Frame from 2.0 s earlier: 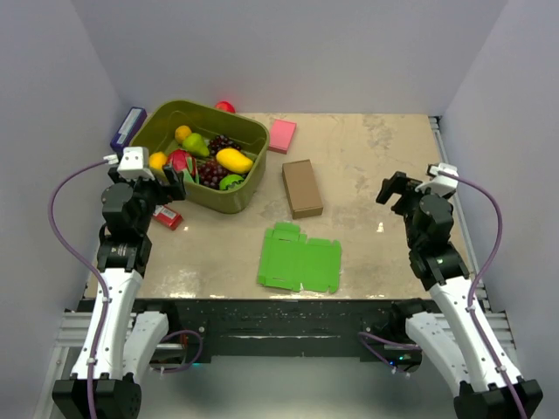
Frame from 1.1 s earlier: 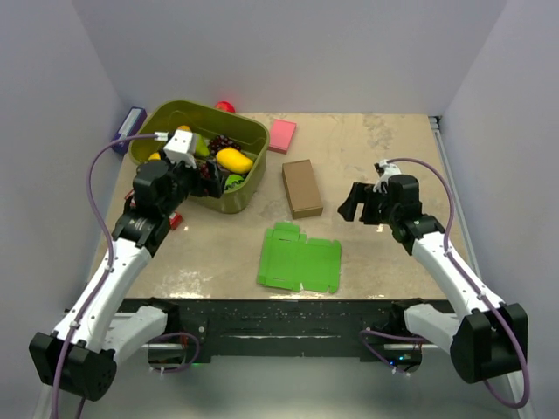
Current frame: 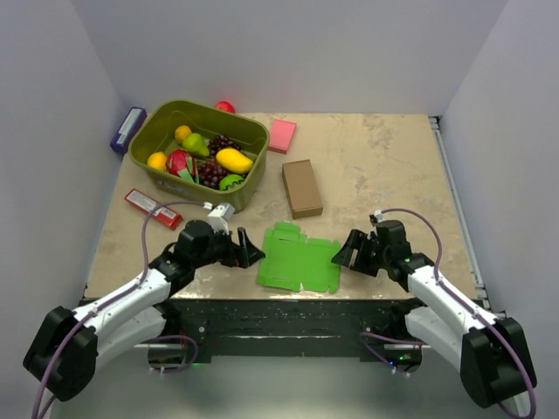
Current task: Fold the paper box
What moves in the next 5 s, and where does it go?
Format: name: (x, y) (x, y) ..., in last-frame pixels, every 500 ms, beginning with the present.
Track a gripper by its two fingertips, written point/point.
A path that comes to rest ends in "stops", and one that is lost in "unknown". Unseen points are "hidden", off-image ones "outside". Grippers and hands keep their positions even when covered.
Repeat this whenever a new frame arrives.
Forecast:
green paper box: (299, 259) (297, 259) (294, 259) (300, 255) (306, 251) (308, 214) (308, 240) (308, 253) (308, 255) (304, 255) (297, 253)
robot's left gripper: (245, 250)/(263, 254) (250, 264)/(265, 263) (256, 267)/(268, 266) (261, 268)/(269, 268) (271, 258)/(271, 258) (273, 211)/(273, 211) (276, 227)/(276, 227) (277, 234)/(277, 234) (276, 236)/(276, 236) (276, 232)/(276, 236) (250, 202)/(264, 217)
robot's right gripper: (333, 260)/(350, 266) (324, 260)/(336, 266) (322, 259)/(335, 265) (322, 257)/(334, 263) (323, 253)/(341, 261) (338, 204)/(362, 205) (322, 194)/(341, 182) (302, 214)/(313, 201) (304, 212)/(308, 207) (307, 212)/(307, 212) (311, 216)/(311, 215)

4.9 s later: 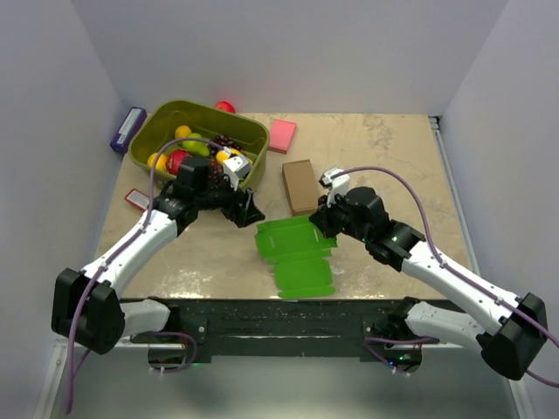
green paper box: (297, 254) (295, 242) (293, 242) (294, 243) (295, 242) (293, 241) (293, 241) (293, 244) (295, 246) (303, 246) (305, 246)
robot's left gripper: (251, 201)/(264, 216) (253, 211)/(266, 222) (255, 206)/(267, 216) (264, 212)/(267, 214) (265, 212)/(267, 213) (262, 210)/(266, 213) (262, 208)/(264, 210) (263, 213)/(264, 214) (265, 215)/(265, 216) (273, 218)/(273, 218) (275, 219)/(276, 219)
robot's right gripper: (311, 217)/(311, 217) (311, 209)/(311, 209) (309, 209)/(310, 209) (309, 209)/(309, 209) (310, 208)/(310, 208) (311, 208)/(311, 208) (311, 207)/(311, 207) (309, 210)/(310, 210) (310, 212)/(310, 212) (315, 213)/(320, 211) (307, 207)/(326, 211)

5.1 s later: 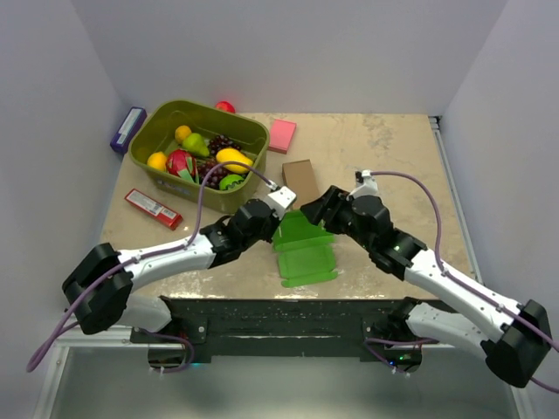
green paper box: (306, 246) (307, 251) (310, 254) (313, 253) (317, 250) (321, 246) (320, 246) (318, 242) stops
robot's left gripper: (277, 218)/(277, 219) (280, 223)/(280, 224) (284, 229)/(284, 229) (287, 232)/(287, 232) (285, 230)/(292, 241) (277, 236)/(295, 258) (277, 243)/(294, 260) (269, 238)/(282, 248) (264, 228)/(278, 236) (270, 221)/(284, 234) (276, 221)/(288, 235)
robot's right gripper: (302, 207)/(319, 213) (296, 212)/(307, 224) (300, 214)/(308, 227) (308, 215)/(313, 225) (310, 221)/(311, 223) (311, 223)/(311, 223) (312, 223)/(312, 223) stops

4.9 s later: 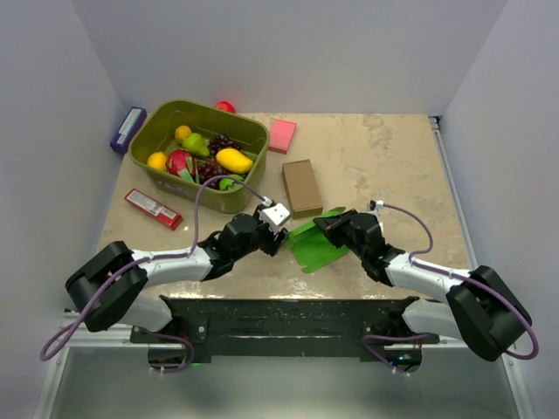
green paper box: (318, 240) (318, 240) (319, 239) (313, 228) (309, 214) (307, 208) (305, 211) (304, 214) (305, 218) (306, 221) (311, 230)
robot's left gripper: (275, 221)/(288, 235) (279, 220)/(291, 234) (282, 220)/(296, 232) (257, 218)/(277, 234) (246, 227)/(267, 239) (243, 212)/(261, 220) (251, 201)/(268, 210) (259, 206)/(273, 217) (260, 212)/(273, 224) (265, 215)/(277, 227) (275, 222)/(286, 234)
robot's right gripper: (315, 221)/(315, 221) (314, 220)/(314, 220) (315, 219)/(315, 219) (315, 214)/(315, 214) (318, 201)/(318, 201) (317, 197)/(317, 197) (316, 198)/(316, 198) (315, 197)/(315, 197) (314, 198)/(314, 198) (314, 199)/(314, 199) (315, 202)/(315, 202)

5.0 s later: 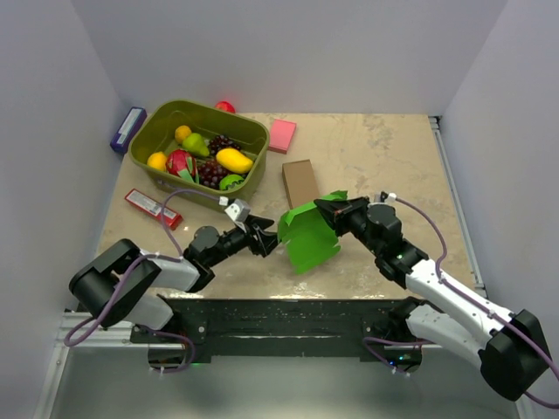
green paper box: (311, 231) (315, 237) (319, 237) (321, 237) (322, 244) (311, 239) (310, 244) stops
robot's left gripper: (274, 221)/(286, 234) (266, 238)/(281, 248) (272, 237)/(289, 240) (277, 218)/(292, 224) (293, 229)/(293, 229) (280, 226)/(280, 226) (281, 234)/(281, 234) (280, 234)/(280, 234) (278, 233)/(278, 233) stops
robot's right gripper: (315, 202)/(315, 202) (321, 213)/(321, 213) (325, 211)/(325, 211) (326, 213)/(326, 213) (327, 207)/(330, 223) (293, 220)/(312, 223) (277, 252)/(293, 246) (280, 249)/(290, 245) (289, 246)/(290, 245) (293, 242)/(298, 242) (290, 229)/(311, 228)

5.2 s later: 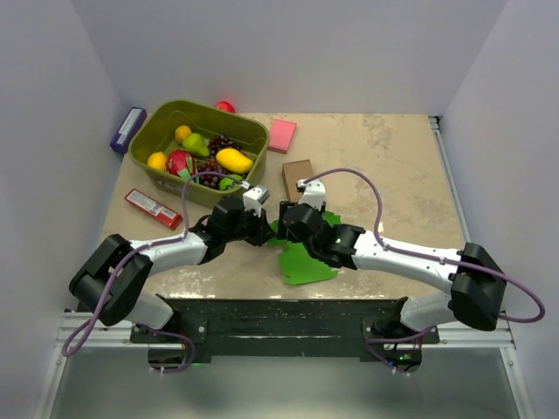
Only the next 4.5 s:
robot's right gripper: (280, 222)/(302, 221) (279, 225)/(294, 223) (291, 215)/(301, 215) (280, 217)/(296, 215) (280, 216)/(291, 215) (288, 212)/(291, 211) (294, 203)/(321, 204) (297, 214)/(315, 227) (300, 205)/(312, 220) (301, 210)/(305, 216)

